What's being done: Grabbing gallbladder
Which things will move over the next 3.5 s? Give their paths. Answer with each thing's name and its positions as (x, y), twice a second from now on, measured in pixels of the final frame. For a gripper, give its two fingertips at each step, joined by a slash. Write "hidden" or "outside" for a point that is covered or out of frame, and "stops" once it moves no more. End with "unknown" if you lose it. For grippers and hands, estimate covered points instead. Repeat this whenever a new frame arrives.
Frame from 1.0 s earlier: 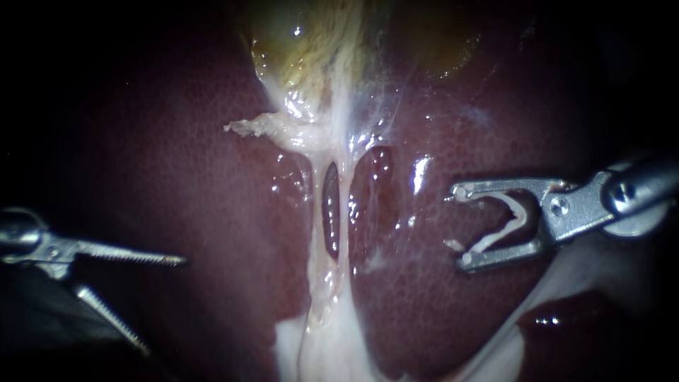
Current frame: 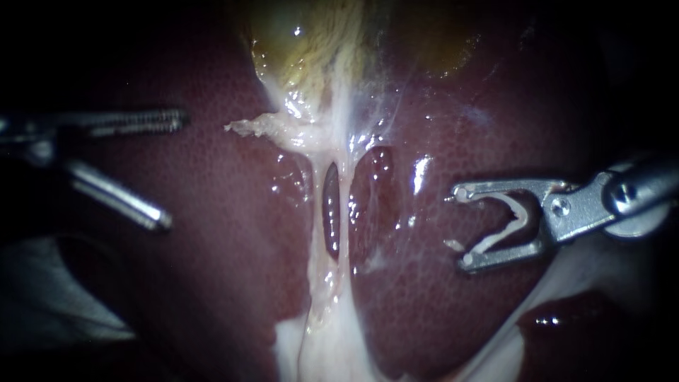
gallbladder with ducts: (313, 76) (313, 76) (313, 76) (313, 76) (313, 75) (313, 74) (305, 65) (299, 58)
left gripper: (187, 118)/(169, 224) (225, 106)/(214, 210) (263, 93)/(259, 196) (270, 100)/(267, 173) (277, 108)/(275, 150) (284, 115)/(283, 126) (260, 93)/(258, 106) (240, 76)/(238, 89)

